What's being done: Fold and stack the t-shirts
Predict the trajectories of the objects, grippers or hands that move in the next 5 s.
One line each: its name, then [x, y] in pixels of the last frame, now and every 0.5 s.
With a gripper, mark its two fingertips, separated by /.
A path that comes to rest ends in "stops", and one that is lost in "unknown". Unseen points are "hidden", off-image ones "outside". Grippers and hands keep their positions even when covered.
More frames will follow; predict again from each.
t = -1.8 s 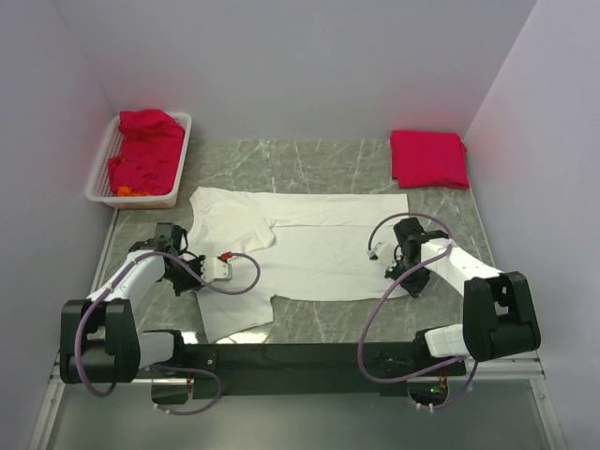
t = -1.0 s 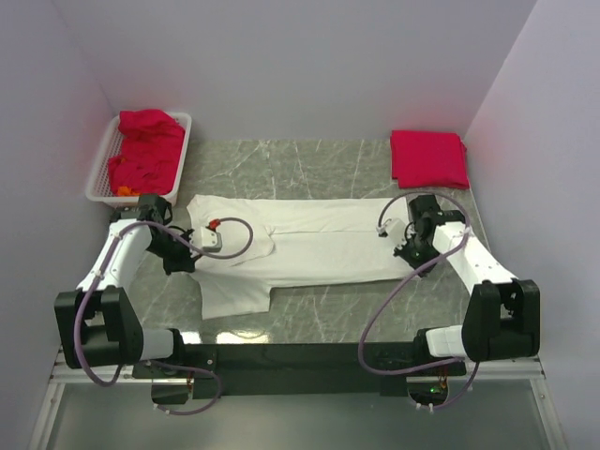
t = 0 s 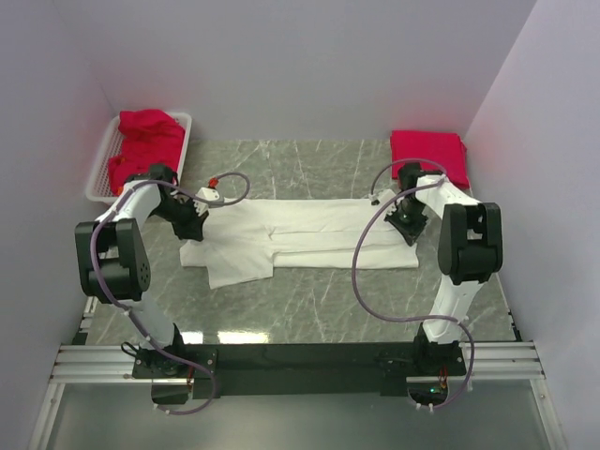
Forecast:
robot's left gripper: [203, 238]/[203, 238] [196, 227]/[200, 236] [217, 270]/[220, 283] [226, 278]/[226, 282] [231, 232]/[231, 232] [233, 202]/[233, 202] [235, 194]/[235, 194] [236, 215]/[236, 215] [238, 243]/[239, 247] [238, 221]/[242, 227] [246, 238]/[251, 243]
robot's right gripper: [411, 245]/[411, 245] [410, 237]/[415, 233] [404, 236]/[410, 233] [400, 246]/[405, 244] [399, 244]/[403, 242] [397, 239]/[402, 237] [396, 240]/[401, 238] [396, 240]/[401, 238] [396, 240]/[401, 238] [387, 224]/[391, 223] [381, 231]/[383, 231]

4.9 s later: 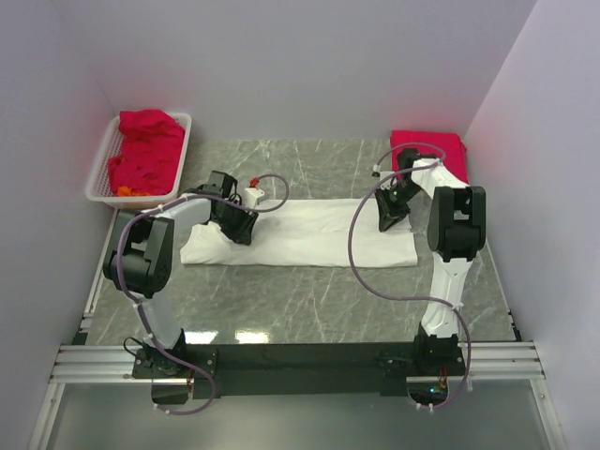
white t-shirt with black print: [298, 232] [306, 252] [308, 256] [298, 241] [293, 235] [294, 243] [292, 249] [291, 235] stops
robot's left gripper: [246, 239]/[251, 243] [230, 220]/[235, 223] [230, 243]/[230, 243] [243, 190]/[245, 191] [244, 176]/[249, 179] [248, 182]/[253, 182] [261, 202]/[264, 203] [273, 178]/[278, 179] [264, 178]/[274, 180] [249, 234]/[252, 240] [275, 310]/[275, 314]
robot's right gripper: [381, 230]/[383, 230] [383, 273]/[384, 273] [390, 254]/[390, 253] [369, 271]/[369, 271] [331, 274]/[332, 273] [338, 273]/[338, 273] [322, 301]/[325, 299] [332, 272]/[336, 271] [334, 267]/[338, 264] [329, 287]/[330, 286] [328, 294]/[329, 294]

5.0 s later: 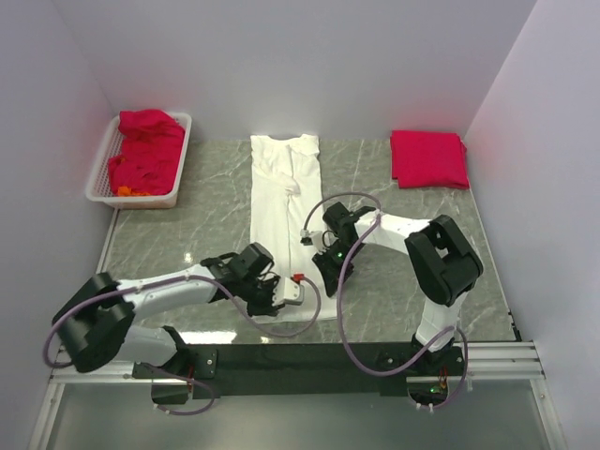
white t-shirt with black print: [291, 231] [291, 231] [291, 231] [291, 231] [291, 231] [290, 238] [290, 229] [291, 219] [291, 210] [290, 207] [290, 205]
robot's left gripper: [277, 311]/[276, 315] [284, 309]/[283, 318] [267, 308]/[262, 328] [264, 316]/[256, 335] [265, 319]/[264, 321] [263, 324]/[263, 324] [256, 297]/[256, 297] [257, 256]/[257, 256] [258, 226]/[258, 226] [258, 216]/[257, 218] [241, 188]/[243, 195]
robot's right gripper: [328, 295]/[329, 295] [327, 298]/[328, 297] [335, 291]/[336, 276] [344, 325]/[337, 308] [333, 307]/[333, 307] [333, 317]/[333, 317] [338, 302]/[338, 302] [334, 254]/[334, 254] [328, 221]/[328, 221] [325, 217]/[325, 214] [327, 197]/[330, 187]

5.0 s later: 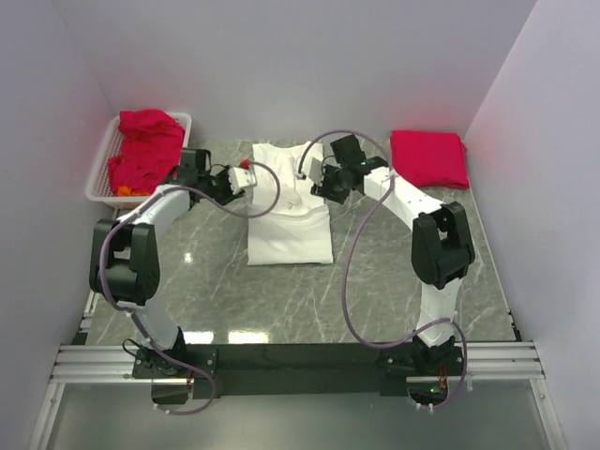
robot's left gripper: [243, 189]/[245, 196] [257, 222]/[259, 223] [262, 205]/[264, 205] [260, 206]/[262, 205] [275, 210]/[277, 210] [283, 211]/[285, 210] [268, 205]/[272, 205] [242, 252]/[245, 267] [256, 255]/[256, 269] [256, 254]/[256, 255] [256, 255]/[256, 256]
robot's right gripper: [328, 199]/[331, 186] [308, 215]/[309, 214] [313, 204]/[314, 204] [316, 209]/[318, 210] [305, 200]/[310, 199] [303, 211]/[308, 211] [313, 229]/[320, 227] [331, 263]/[334, 249] [329, 256]/[330, 245] [330, 260]/[330, 247] [328, 258]/[328, 257]

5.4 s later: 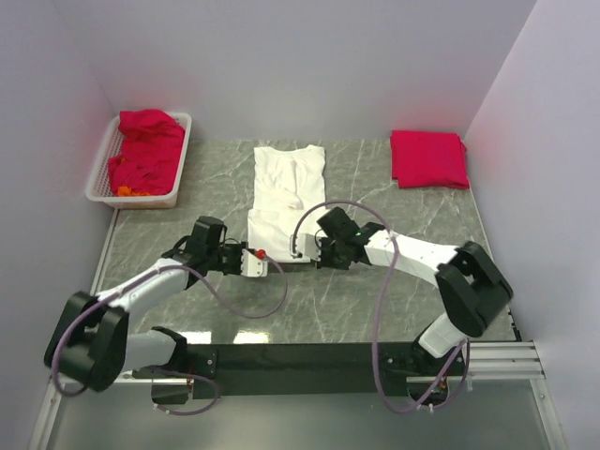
white t-shirt with black print: [289, 206] [286, 246] [289, 251] [288, 250] [287, 247] [284, 280] [280, 306] [280, 306] [280, 306] [280, 306] [281, 299]
robot's left gripper: [256, 259]/[256, 259] [247, 297]/[247, 298] [246, 297]/[246, 298] [246, 228]/[246, 228] [256, 220]/[256, 220] [253, 259]/[253, 259] [257, 243]/[258, 254] [286, 265]/[283, 278] [289, 272]/[287, 279] [288, 276]/[288, 276] [290, 261]/[290, 261]
robot's right gripper: [331, 262]/[331, 262] [335, 293]/[335, 293] [340, 290]/[340, 290] [331, 229]/[331, 229] [323, 220]/[323, 220] [329, 270]/[329, 270] [316, 241]/[319, 237] [292, 252]/[296, 251] [289, 259]/[293, 258] [290, 264]/[294, 263] [290, 272]/[291, 272]

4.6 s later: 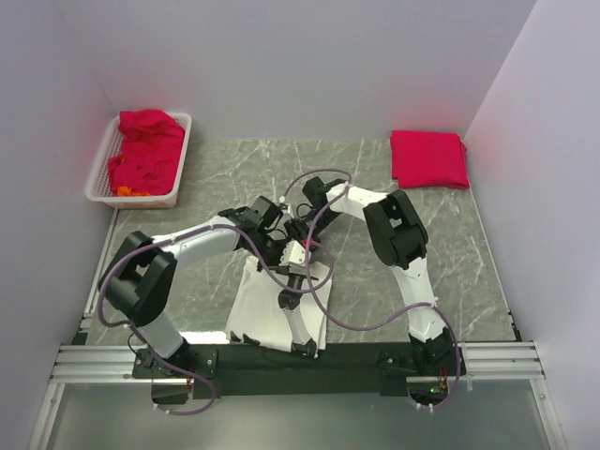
white t-shirt with black print: [280, 306] [281, 297] [283, 285] [283, 284] [284, 280] [286, 269] [286, 269] [286, 269] [286, 269] [288, 268] [290, 262]
robot's left gripper: [288, 273]/[288, 273] [289, 256]/[289, 256] [292, 243]/[292, 243] [291, 243]/[291, 243] [293, 240]/[293, 240] [295, 219]/[295, 227] [253, 205]/[258, 213] [253, 227]/[259, 231] [258, 228]/[259, 229] [260, 223]/[260, 223] [264, 221]/[264, 221]
robot's right gripper: [289, 266]/[293, 266] [290, 271]/[291, 271] [291, 264]/[294, 264] [297, 255]/[298, 254] [297, 255]/[300, 255] [335, 211]/[345, 210] [320, 229]/[330, 229] [316, 239]/[326, 237] [323, 243]/[325, 243] [334, 248]/[334, 248] [335, 241]/[335, 241]

